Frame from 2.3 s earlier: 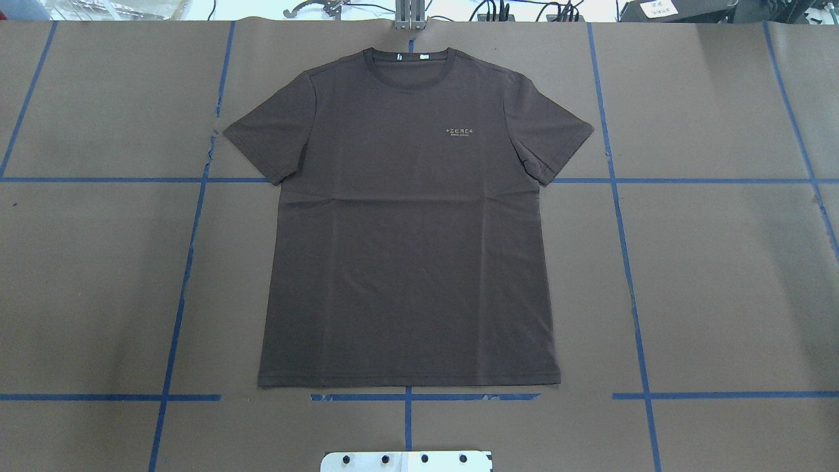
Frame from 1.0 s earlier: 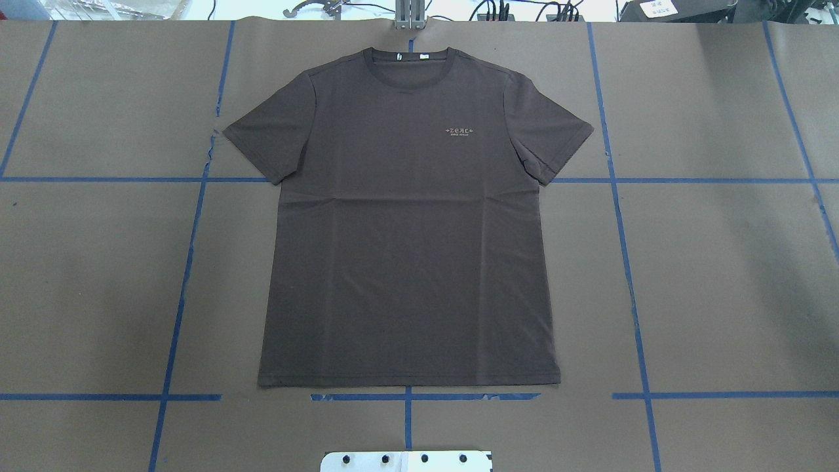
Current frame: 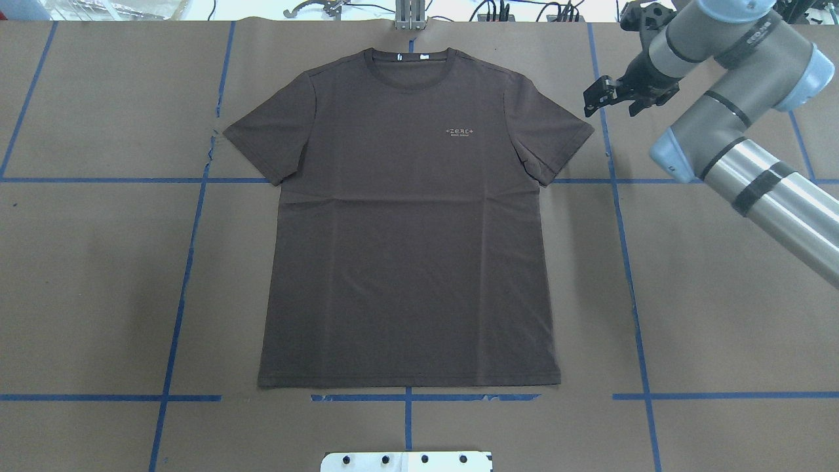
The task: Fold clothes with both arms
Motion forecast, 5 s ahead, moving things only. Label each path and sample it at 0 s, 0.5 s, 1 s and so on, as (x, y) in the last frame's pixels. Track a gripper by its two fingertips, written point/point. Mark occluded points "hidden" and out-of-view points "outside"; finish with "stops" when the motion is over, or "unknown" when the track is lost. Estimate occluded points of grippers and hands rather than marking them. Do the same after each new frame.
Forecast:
robot's left gripper: outside outside outside outside outside outside outside outside outside outside (56, 95)/(103, 93)
robot's right gripper: (588, 114)/(629, 113) (563, 119)/(603, 119) (567, 125)/(606, 125) (572, 129)/(605, 128) (577, 130)/(593, 130) (577, 125)/(577, 125) (541, 109)/(541, 108) (465, 116)/(465, 116) (440, 128)/(451, 126) (434, 125)/(472, 123) (492, 115)/(539, 120)

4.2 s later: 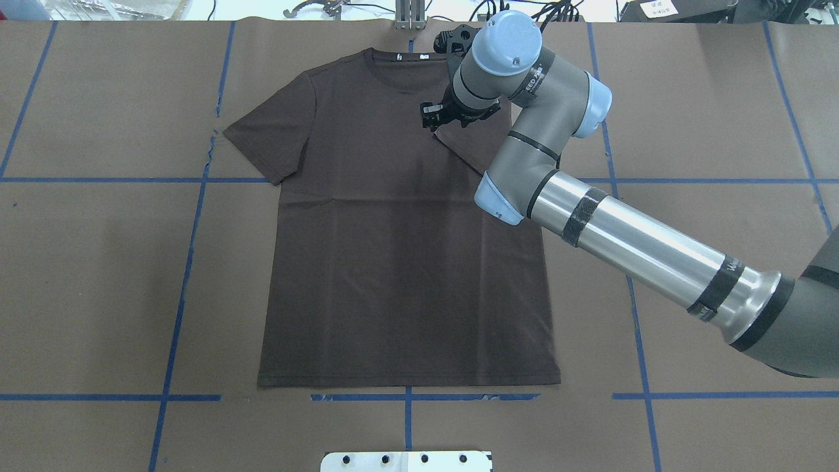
robot's left gripper: outside outside/(30, 78) (116, 114)/(161, 109) (185, 127)/(228, 122) (206, 138)/(248, 134) (213, 137)/(253, 133) (210, 135)/(250, 132) (212, 133)/(250, 129) (218, 131)/(250, 128) (229, 129)/(246, 128) (249, 120)/(250, 120)
robot's right gripper: (434, 127)/(461, 124) (451, 120)/(496, 121) (531, 114)/(579, 120) (571, 115)/(618, 121) (571, 118)/(617, 123) (568, 119)/(615, 124) stops

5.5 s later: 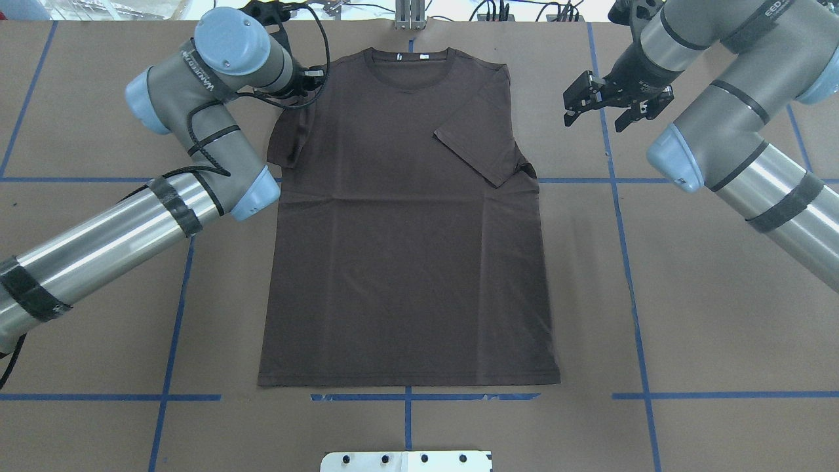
robot's left gripper: (301, 94)/(302, 94) (345, 109)/(346, 109) (357, 117)/(358, 117) (361, 123)/(372, 120) (357, 132)/(397, 122) (320, 156)/(366, 150) (262, 180)/(312, 180) stops
robot's right gripper: (567, 123)/(614, 128) (567, 122)/(614, 128) (567, 123)/(614, 128) (568, 124)/(615, 129) (568, 128)/(615, 133) (561, 199)/(610, 206) (530, 316)/(579, 328) (531, 358)/(579, 370) (535, 365)/(583, 377) (535, 376)/(572, 384) (552, 382)/(554, 382)

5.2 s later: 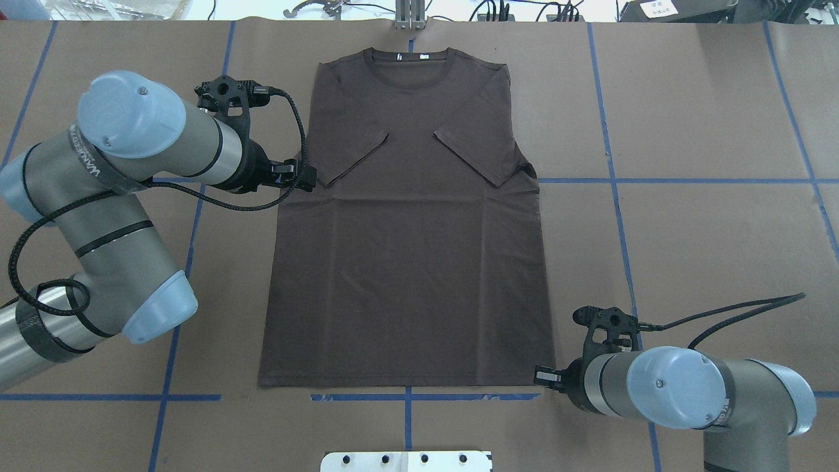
dark brown T-shirt: (409, 223) (409, 223) (409, 223) (409, 223) (409, 223) (409, 223) (409, 223) (408, 224) (406, 227) (405, 230) (407, 242)
robot's left gripper: (258, 185)/(308, 185) (228, 226)/(279, 218) (233, 339)/(284, 319) (242, 378)/(290, 357) (238, 381)/(285, 361) (246, 382)/(288, 365) (250, 382)/(287, 366) (257, 380)/(284, 368) (265, 377)/(278, 371) (271, 375)/(273, 374) (273, 401)/(274, 400)
robot's right gripper: (552, 382)/(553, 382) (548, 378)/(549, 378) (548, 371)/(548, 371) (546, 368)/(547, 369) (545, 367)/(546, 367) (545, 366)/(546, 366) (546, 365)/(547, 365) (547, 364)/(548, 364) (547, 364)/(548, 364) (547, 364)/(548, 364) (567, 404)/(568, 404)

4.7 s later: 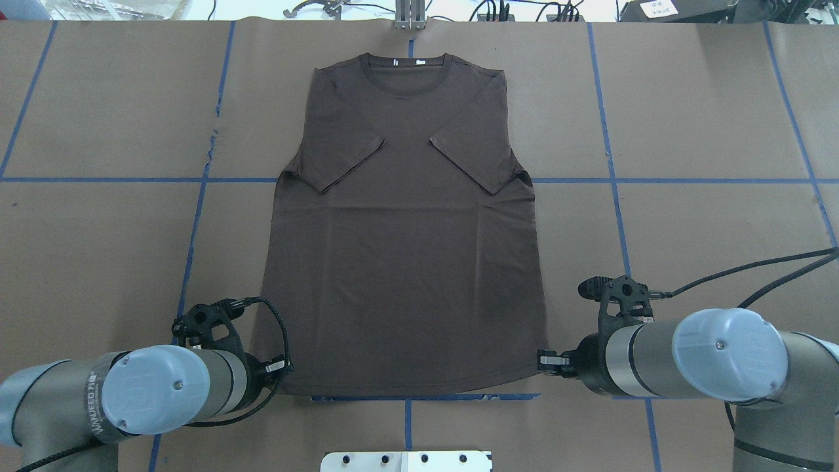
dark brown T-shirt: (405, 231) (408, 247) (411, 264) (414, 247) (411, 220) (410, 206) (405, 191) (405, 185) stops
robot's left gripper: (270, 376)/(271, 375) (276, 428)/(278, 427) (269, 444)/(272, 443) (283, 318)/(284, 317) (267, 214)/(269, 214) (275, 159)/(277, 158) (284, 125)/(285, 125) (283, 121)/(284, 121) (288, 118)/(290, 118) (277, 120)/(309, 116) (278, 122)/(323, 115)
robot's right gripper: (548, 369)/(549, 369) (581, 433)/(582, 433) (580, 415)/(581, 415) (544, 274)/(545, 274) (553, 176)/(554, 176) (536, 136)/(537, 136) (534, 123)/(535, 124) (536, 107)/(536, 107) (530, 98)/(531, 98) (523, 99)/(538, 102) (522, 132)/(564, 144)

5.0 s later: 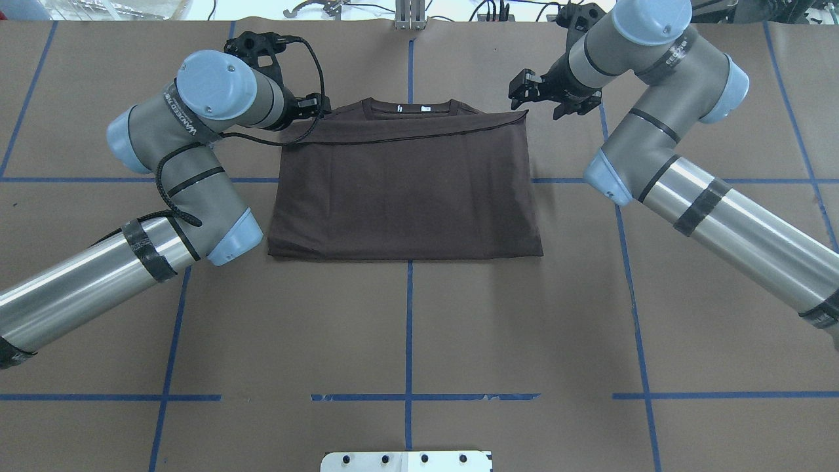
dark brown T-shirt: (405, 184) (405, 184) (405, 184) (405, 185) (436, 219) (485, 284) (508, 321) (513, 330) stops
robot's left gripper: (277, 122)/(322, 114) (281, 122)/(326, 114) (281, 122)/(326, 114) (281, 121)/(327, 114) (282, 120)/(328, 113) (284, 118)/(330, 110) (289, 135)/(336, 126) (318, 256)/(362, 235) (339, 337)/(381, 308) (341, 340)/(376, 315) (354, 330)/(360, 326)
robot's right gripper: (520, 126)/(562, 138) (523, 201)/(565, 212) (510, 237)/(551, 245) (522, 249)/(529, 250) (551, 294)/(552, 294) (605, 430)/(606, 430) (589, 431)/(609, 428) (583, 315)/(629, 318) (575, 269)/(621, 276) stops

